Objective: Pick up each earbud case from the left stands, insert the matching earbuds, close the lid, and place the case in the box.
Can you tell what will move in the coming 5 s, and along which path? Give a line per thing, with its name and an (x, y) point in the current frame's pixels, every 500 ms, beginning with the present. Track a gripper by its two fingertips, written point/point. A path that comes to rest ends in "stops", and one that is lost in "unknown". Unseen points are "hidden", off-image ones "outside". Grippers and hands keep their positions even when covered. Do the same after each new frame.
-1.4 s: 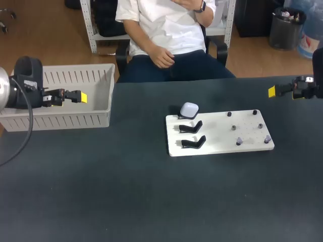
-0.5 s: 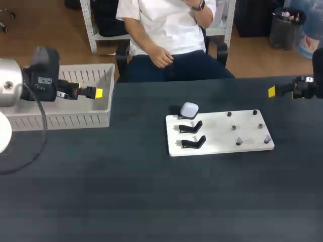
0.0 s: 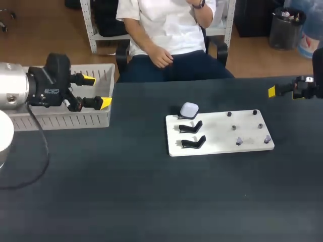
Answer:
robot's left gripper: (95, 82)/(109, 100) (102, 84)/(108, 106) (132, 92)/(137, 114) (154, 96)/(158, 117) (165, 99)/(169, 119) (168, 99)/(174, 119) (178, 101)/(184, 119) (184, 104)/(190, 120) (188, 108)/(192, 119) (190, 110)/(193, 118) (190, 112)/(192, 116)

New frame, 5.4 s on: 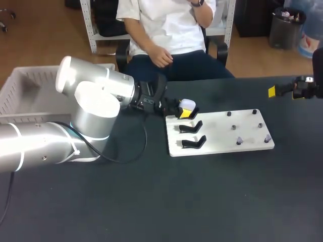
lavender earbud case: (187, 106) (186, 94) (199, 85) (206, 87) (207, 91) (207, 92) (201, 88) stops
robot's left gripper: (188, 109)/(189, 113) (187, 96)/(188, 101) (200, 87)/(201, 92) (208, 89)/(209, 95) (209, 93)/(210, 99) (209, 96)/(210, 102) (205, 91)/(206, 96) stops
robot's right gripper: (271, 94)/(293, 96) (269, 97)/(291, 98) (235, 104)/(257, 102) (219, 103)/(239, 101) (216, 99)/(236, 98) (216, 94)/(236, 93) (230, 102)/(252, 97) (248, 124)/(276, 117) (262, 139)/(292, 129) (258, 143)/(287, 132) (265, 144)/(278, 140)

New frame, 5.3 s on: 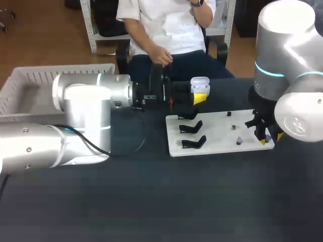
lavender earbud: (268, 138) (268, 138) (268, 138) (268, 138) (269, 135) (265, 121) (258, 100) (250, 96) (240, 91) (235, 87) (226, 81)
robot's right gripper: (265, 142)/(276, 138) (266, 142)/(275, 139) (267, 143)/(276, 140) (268, 143)/(275, 141) (268, 141)/(273, 140) (264, 124)/(269, 122) (256, 104)/(262, 102) (249, 99)/(255, 98) (237, 93)/(243, 95) (239, 94)/(244, 96) (224, 82)/(229, 85)

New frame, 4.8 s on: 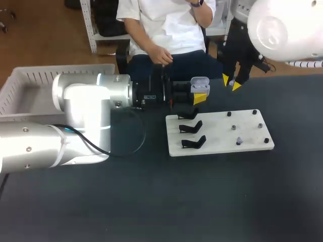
lavender earbud: (232, 83) (216, 78) (207, 80) (205, 81) (203, 82) (203, 84) (203, 86) stops
robot's right gripper: (230, 86)/(235, 89) (213, 81)/(218, 84) (207, 82)/(211, 85) (204, 83)/(209, 86) (203, 84)/(208, 87) (203, 86)/(207, 89) (203, 88)/(207, 91) (197, 83)/(210, 90) (198, 91)/(212, 99) (201, 89)/(216, 98) (200, 84)/(221, 96)

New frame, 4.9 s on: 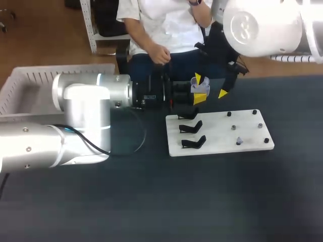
robot's right gripper: (203, 86)/(221, 97) (198, 86)/(231, 99) (206, 92)/(239, 107) (219, 117)/(254, 123) (229, 136)/(262, 144) (232, 142)/(260, 149) (234, 145)/(251, 149) (236, 145)/(248, 148) (236, 144)/(245, 146) stops

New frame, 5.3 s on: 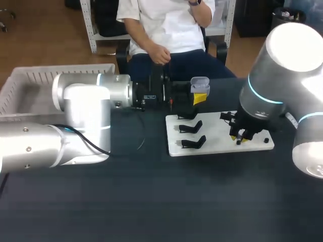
lavender earbud: (239, 138) (231, 132) hidden hidden hidden (208, 86) (200, 84) stops
robot's right gripper: (237, 139)/(242, 140) (228, 135)/(233, 135) (210, 127)/(215, 125) (210, 126)/(215, 123) (215, 105)/(219, 101) (204, 84)/(208, 81) (197, 84)/(201, 81) stops

